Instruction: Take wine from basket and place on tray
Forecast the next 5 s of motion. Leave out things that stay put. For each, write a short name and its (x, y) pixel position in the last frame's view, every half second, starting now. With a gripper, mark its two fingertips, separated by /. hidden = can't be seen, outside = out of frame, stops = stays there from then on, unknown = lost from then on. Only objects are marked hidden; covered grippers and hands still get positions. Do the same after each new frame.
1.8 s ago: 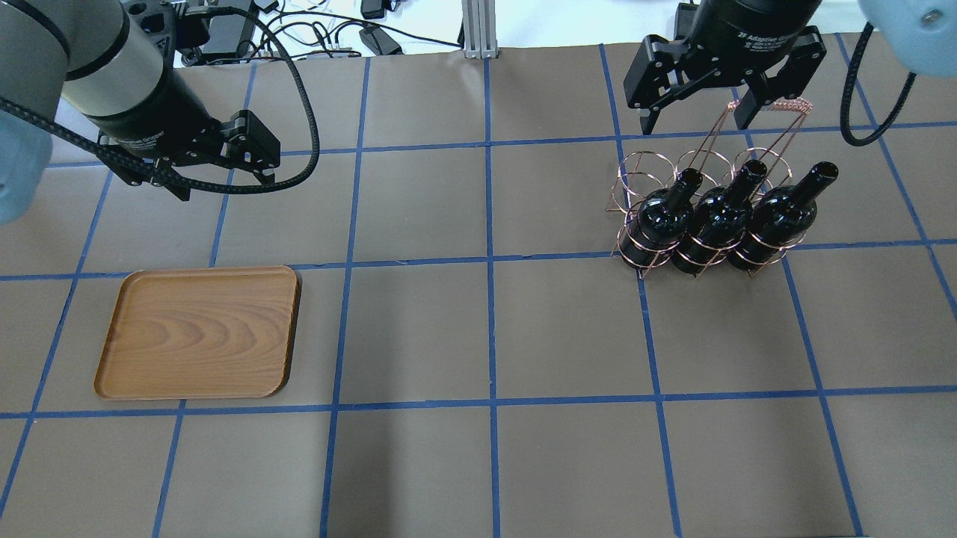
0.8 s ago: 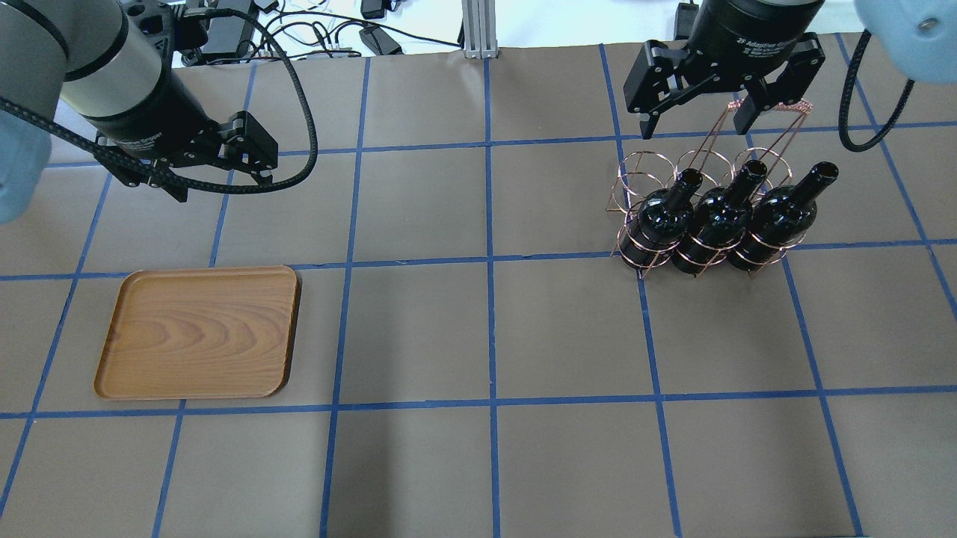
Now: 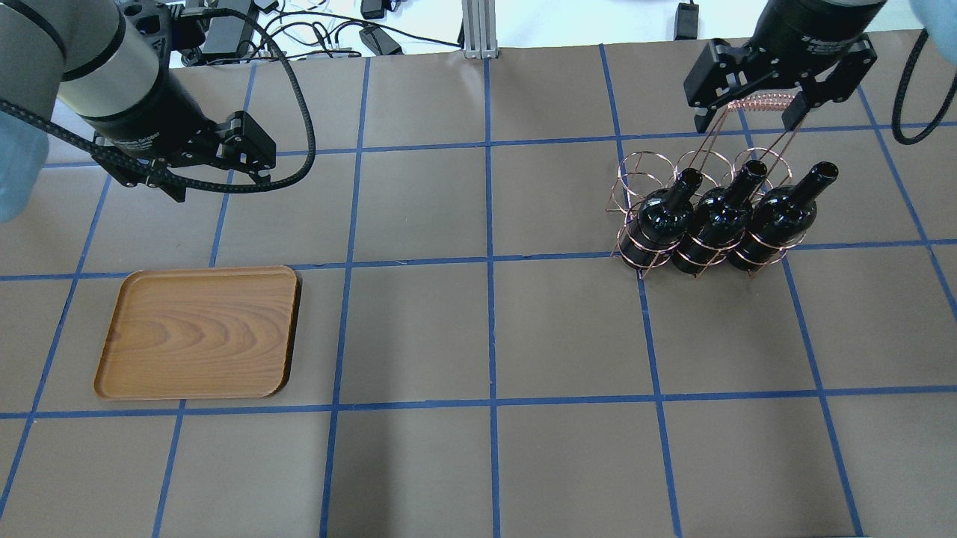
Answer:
dark wine bottle: (719, 218) (719, 218) (719, 218) (719, 219) (719, 220) (767, 187) (726, 248) (621, 274) (508, 296) (427, 318) hidden
robot's left gripper: (185, 193)/(263, 183) (184, 194)/(262, 184) (182, 193)/(260, 183) (181, 193)/(259, 183) (183, 194)/(261, 185) (183, 194)/(260, 184) (183, 193)/(260, 183) (179, 191)/(257, 180) (144, 181)/(222, 168) (104, 183)/(182, 166) (98, 185)/(175, 167)
robot's right gripper: (720, 139)/(798, 139) (721, 163)/(791, 161) (722, 176)/(785, 173) (734, 184)/(764, 183) (747, 166)/(773, 166) (799, 127)/(832, 128) (744, 196)/(780, 199) (573, 240)/(604, 247) (448, 261)/(473, 269) (404, 289)/(427, 297) (400, 301)/(422, 309)

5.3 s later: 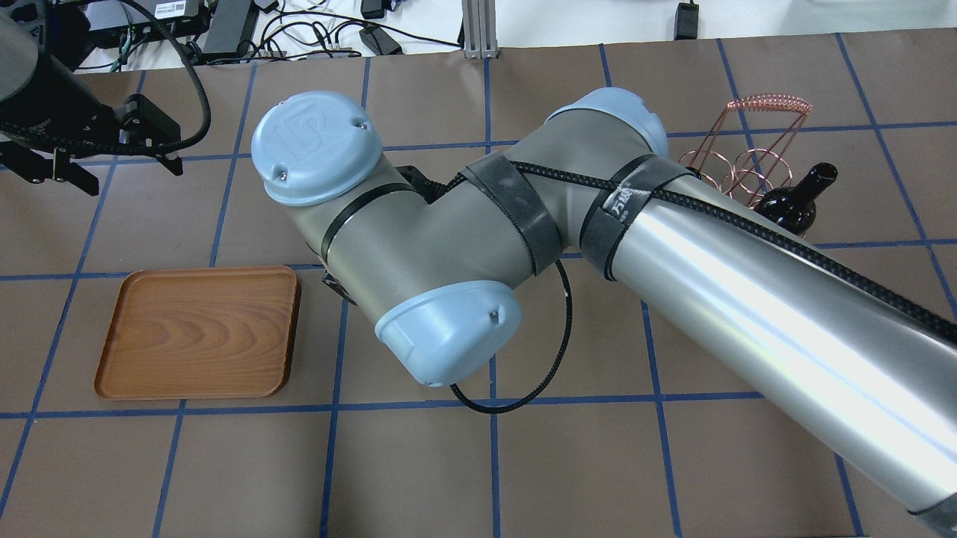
dark wine bottle: hidden hidden (420, 336) (420, 336) (420, 336) (420, 336) (420, 336) (420, 336) (420, 334) (411, 322) (348, 280)
robot's left gripper: (98, 189)/(176, 170) (96, 195)/(175, 177) (167, 204)/(242, 188) (282, 236)/(358, 235) (340, 292)/(414, 298) (356, 300)/(427, 307) (366, 303)/(432, 311) (373, 317)/(428, 324) (383, 321)/(421, 327) (391, 315)/(414, 319) (340, 256)/(365, 260)
robot's right gripper: (388, 283)/(431, 298) (449, 193)/(522, 207) (602, 152)/(686, 147) (652, 138)/(737, 131) stops

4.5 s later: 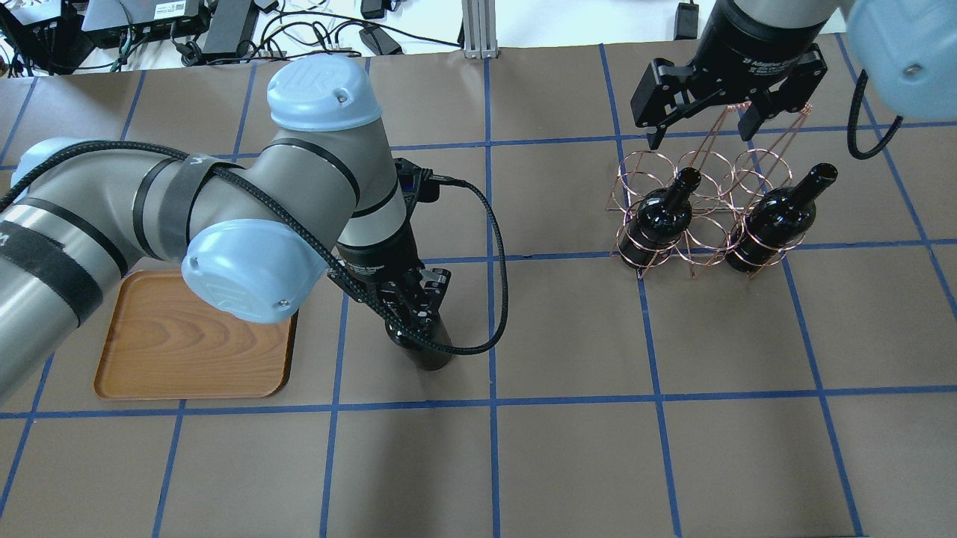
dark wine bottle: (417, 326) (354, 284) (287, 246) (172, 264) (149, 289) (154, 291) stops
robot's left gripper: (391, 318)/(415, 322) (349, 263)/(374, 267) (213, 221)/(237, 223) (111, 239)/(134, 242) (92, 263)/(114, 265) (98, 266)/(120, 266) (104, 265)/(125, 264) (90, 262)/(128, 261) (64, 225)/(135, 217) (105, 175)/(184, 157) (169, 158)/(248, 148)

